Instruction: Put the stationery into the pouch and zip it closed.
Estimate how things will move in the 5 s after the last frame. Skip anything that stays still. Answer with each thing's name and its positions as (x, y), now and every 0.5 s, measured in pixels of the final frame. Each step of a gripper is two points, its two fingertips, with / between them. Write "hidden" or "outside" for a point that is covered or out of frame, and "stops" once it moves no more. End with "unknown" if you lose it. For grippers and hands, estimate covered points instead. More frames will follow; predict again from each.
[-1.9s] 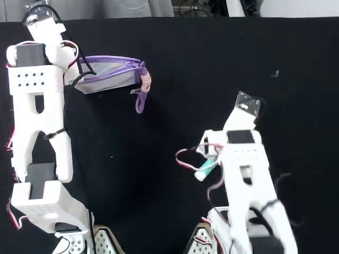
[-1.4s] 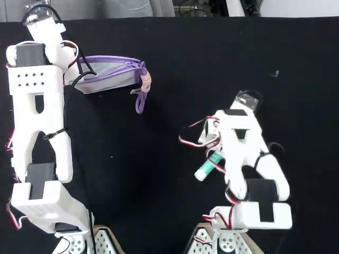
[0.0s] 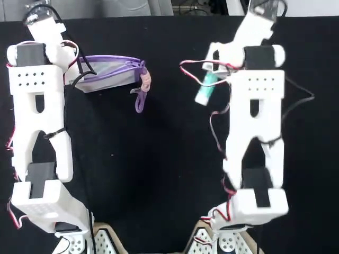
purple mesh zipper pouch: (108, 74) (108, 74) (108, 74) (108, 74) (108, 74) (108, 74) (108, 74) (108, 74) (108, 74) (111, 72) (116, 69)
green and white glue stick: (209, 86) (180, 77) (152, 68) (123, 59) (101, 61) (102, 68) (104, 76) (104, 76) (104, 76) (106, 74) (109, 72)
left gripper: (77, 74)/(81, 69) (77, 74)/(81, 69) (77, 74)/(81, 69) (77, 74)/(81, 69) (77, 74)/(81, 69) (77, 74)/(81, 69) (77, 74)/(81, 69) (77, 74)/(81, 69) (77, 74)/(81, 69) (82, 70)/(86, 65) (88, 65)/(92, 60)
right gripper: (208, 76)/(219, 81) (177, 66)/(192, 67) (147, 56)/(165, 52) (116, 46)/(139, 38) (89, 53)/(103, 42) (91, 62)/(106, 50) (115, 66)/(141, 46) (143, 86)/(169, 68) (138, 89)/(161, 71) (141, 86)/(159, 71) (147, 82)/(161, 71)

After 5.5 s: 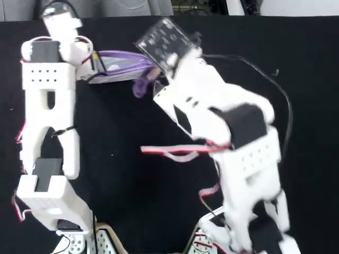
purple mesh zipper pouch: (120, 67) (124, 67) (118, 68) (118, 68) (118, 68) (123, 69) (142, 68) (170, 70) (181, 81) (179, 97) (182, 96)
green and white glue stick: (112, 69) (124, 68) (120, 69) (120, 69) (120, 70) (123, 70) (139, 68) hidden hidden (180, 86) (181, 86)
orange screwdriver: hidden hidden hidden hidden hidden hidden (138, 70) hidden (185, 75) (194, 88) (199, 85)
left gripper: (94, 59)/(98, 56) (98, 59)/(102, 55) (91, 59)/(95, 55) (91, 59)/(95, 56) (91, 59)/(95, 56) (96, 58)/(100, 55) (121, 55)/(124, 52) (174, 51)/(178, 52) (178, 56)/(186, 59) (143, 47)/(172, 53) (51, 38)/(90, 38)
right gripper: (154, 78)/(162, 71) (159, 84)/(170, 74) (151, 88)/(167, 73) (147, 87)/(163, 72) (146, 88)/(160, 76) (154, 92)/(161, 87) (166, 110)/(174, 105) (161, 120)/(168, 115) (157, 120)/(164, 115) (151, 121)/(158, 116) (158, 123)/(166, 117)

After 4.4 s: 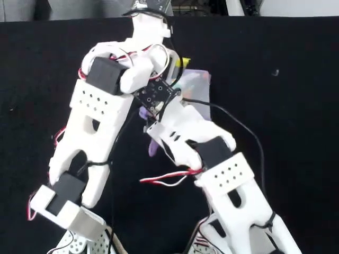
purple mesh zipper pouch: (179, 97) (181, 96) (185, 97) (188, 98) (190, 99) (190, 103) (190, 103) (190, 103) (190, 103) (190, 102) (190, 100)
green and white glue stick: (180, 86) (181, 86) hidden hidden hidden hidden (183, 101) (183, 101) (183, 101) (184, 99) (184, 95)
orange screwdriver: (193, 88) (198, 85) (200, 85) hidden hidden hidden (206, 93) (206, 93) (206, 93) (206, 92) (206, 89)
white marker: hidden (180, 79) hidden hidden hidden hidden (183, 89) (183, 89) (183, 89) (183, 88) (183, 85)
yellow and white pen: hidden (190, 86) hidden hidden hidden hidden (196, 94) (196, 94) (196, 94) (196, 92) (197, 89)
left gripper: (165, 52)/(190, 59) (56, 28)/(97, 28) (39, 63)/(66, 58) (72, 94)/(91, 90) (124, 124)/(142, 129) (123, 130)/(143, 147) (79, 143)/(93, 150) (75, 148)/(89, 155) (74, 147)/(88, 153) (74, 146)/(89, 153) (77, 145)/(93, 153)
right gripper: (149, 121)/(156, 115) (157, 122)/(165, 116) (165, 118)/(172, 113) (170, 112)/(180, 106) (173, 107)/(189, 99) (174, 109)/(201, 97) (175, 140)/(198, 128) (175, 163)/(195, 153) (176, 172)/(190, 163) (179, 170)/(188, 164) (178, 160)/(187, 154)

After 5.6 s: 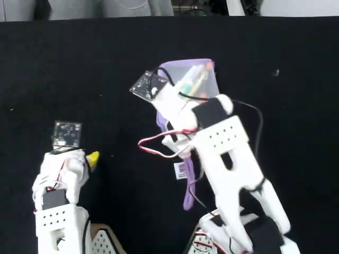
purple mesh zipper pouch: (190, 97) (192, 96) (193, 97) (193, 97) (193, 97) (193, 97) (191, 97) (187, 95) (183, 94) (177, 93) (169, 91)
green and white glue stick: (185, 90) (186, 87) hidden hidden hidden hidden hidden hidden (178, 87) (173, 87) (164, 86)
orange screwdriver: (206, 86) (204, 87) (204, 88) (204, 88) (204, 88) (204, 88) (202, 88) (199, 88) (196, 89) (189, 87) (180, 83)
white marker: (183, 82) hidden hidden hidden hidden hidden hidden hidden (174, 84) (168, 83) (159, 83)
yellow and white pen: (197, 86) (197, 86) hidden hidden hidden hidden hidden hidden (186, 89) (181, 88) (172, 87)
left gripper: (81, 143)/(99, 152) (109, 121)/(140, 138) (140, 126)/(167, 154) (145, 120)/(167, 142) (149, 115)/(169, 134) (161, 110)/(179, 131) (167, 108)/(180, 127) (165, 110)/(174, 123) (164, 111)/(168, 119) (160, 110)/(163, 116) (155, 106)/(158, 113)
right gripper: (177, 149)/(185, 143) (173, 134)/(181, 128) (174, 133)/(182, 127) (174, 132)/(182, 126) (174, 130)/(182, 125) (174, 129)/(182, 123) (179, 129)/(187, 123) (188, 128)/(194, 122) (196, 127)/(201, 121) (192, 126)/(202, 117) (179, 124)/(197, 111)

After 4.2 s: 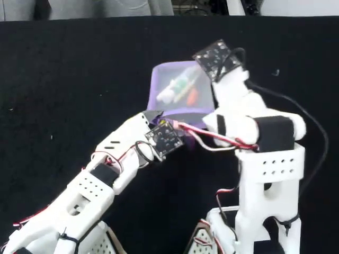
purple mesh zipper pouch: (182, 94) (174, 92) (166, 90) (166, 90) (166, 90) (166, 90) (166, 90) (166, 90) (167, 95) (169, 106) (170, 116)
green and white glue stick: (178, 87) (169, 86) (160, 85) (160, 85) (160, 85) (160, 85) (160, 85) (160, 85) (161, 90) (163, 101) (165, 111)
orange screwdriver: (194, 89) (186, 85) (177, 82) (177, 82) (177, 82) (177, 82) (177, 82) (177, 82) (178, 85) (181, 93) (183, 100)
white marker: (174, 84) (165, 83) (156, 83) (156, 83) (156, 83) (156, 83) (156, 83) (156, 83) (157, 87) (159, 96) (160, 103)
yellow and white pen: (186, 89) (177, 88) (168, 86) (168, 86) (168, 86) (168, 86) (168, 86) (168, 86) (169, 90) (172, 99) (174, 106)
left gripper: (163, 112)/(166, 117) (158, 108)/(161, 115) (153, 105)/(156, 112) (153, 105)/(156, 111) (151, 104)/(155, 110) (151, 104)/(155, 110) (151, 104)/(155, 110) (151, 105)/(155, 110) (149, 106)/(156, 115) (143, 112)/(159, 129) (133, 116)/(153, 134)
right gripper: (199, 127)/(204, 121) (186, 125)/(200, 115) (174, 124)/(195, 108) (166, 128)/(190, 108) (157, 130)/(177, 112) (158, 128)/(173, 115) (160, 126)/(169, 118) (160, 126)/(168, 118) (162, 122)/(171, 115) (169, 115)/(177, 109) (176, 112)/(189, 104)

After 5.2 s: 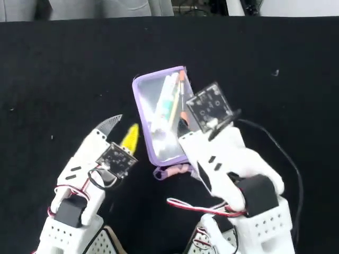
purple mesh zipper pouch: (170, 116) (170, 116) (170, 116) (170, 115) (168, 113) (167, 109) (167, 101) (167, 94) (169, 93) (169, 103) (172, 105)
left gripper: (122, 115)/(137, 124) (61, 117)/(73, 120) (25, 137)/(51, 143) (27, 139)/(52, 145) (27, 140)/(53, 146) (34, 138)/(61, 145) (54, 131)/(75, 142) (78, 124)/(97, 139) (112, 119)/(136, 140) (129, 121)/(151, 146) (144, 126)/(162, 153)
right gripper: (180, 117)/(202, 102) (171, 149)/(192, 135) (171, 174)/(190, 162) (167, 174)/(184, 165) (162, 173)/(174, 165) (157, 162)/(165, 156) (153, 138)/(161, 132) (148, 116)/(156, 110) (146, 110)/(154, 104) (153, 127)/(160, 120) (164, 143)/(170, 135)

